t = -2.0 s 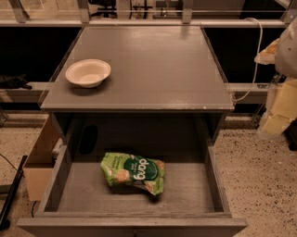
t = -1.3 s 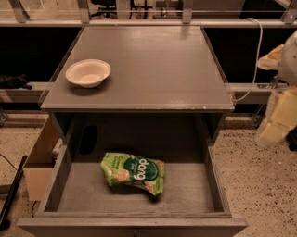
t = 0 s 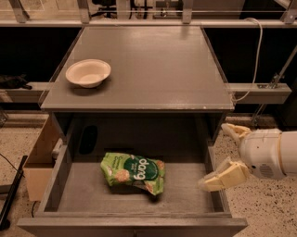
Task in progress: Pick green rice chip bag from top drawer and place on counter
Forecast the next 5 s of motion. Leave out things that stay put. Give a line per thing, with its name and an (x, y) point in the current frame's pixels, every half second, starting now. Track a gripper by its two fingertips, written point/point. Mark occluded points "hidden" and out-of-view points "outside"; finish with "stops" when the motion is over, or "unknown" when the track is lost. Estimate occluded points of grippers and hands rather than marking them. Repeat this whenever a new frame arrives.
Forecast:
green rice chip bag: (133, 173) (133, 173) (133, 173) (133, 173) (133, 173) (133, 173) (133, 173) (133, 173) (132, 174) (130, 176) (129, 179)
robot gripper: (222, 126)/(200, 186) (205, 136)/(180, 195) (187, 149)/(159, 206) (173, 149)/(144, 203) (164, 145)/(131, 194) (162, 150)/(131, 198) (161, 154)/(132, 201) (157, 156)/(130, 202) (155, 159)/(132, 196) (151, 161)/(134, 190) (148, 164)/(131, 190)

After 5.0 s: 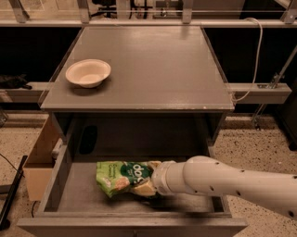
green rice chip bag: (129, 179) (129, 179) (129, 180) (139, 164) (144, 142) (148, 117) (152, 92) (148, 81) (145, 70) (144, 65) (147, 71)
robot gripper: (148, 164)/(131, 190) (148, 164)/(132, 189) (146, 165)/(133, 187) (156, 148)/(147, 170) (162, 126)/(155, 147) (166, 101)/(159, 121) (170, 75)/(163, 95) (167, 65)/(160, 85) (163, 55)/(156, 74) (161, 51)/(154, 69) (164, 57)/(158, 74)

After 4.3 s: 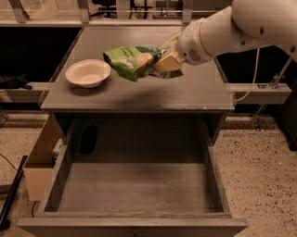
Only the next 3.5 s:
green rice chip bag: (142, 63) (146, 69) (150, 75) (152, 79) (150, 80) (147, 78) stops
robot gripper: (161, 49)/(153, 67) (163, 55)/(156, 72) (165, 62)/(160, 78) (166, 67)/(161, 82) (164, 69)/(159, 84) (161, 68)/(156, 83) (160, 67)/(155, 82) (160, 67)/(153, 90)

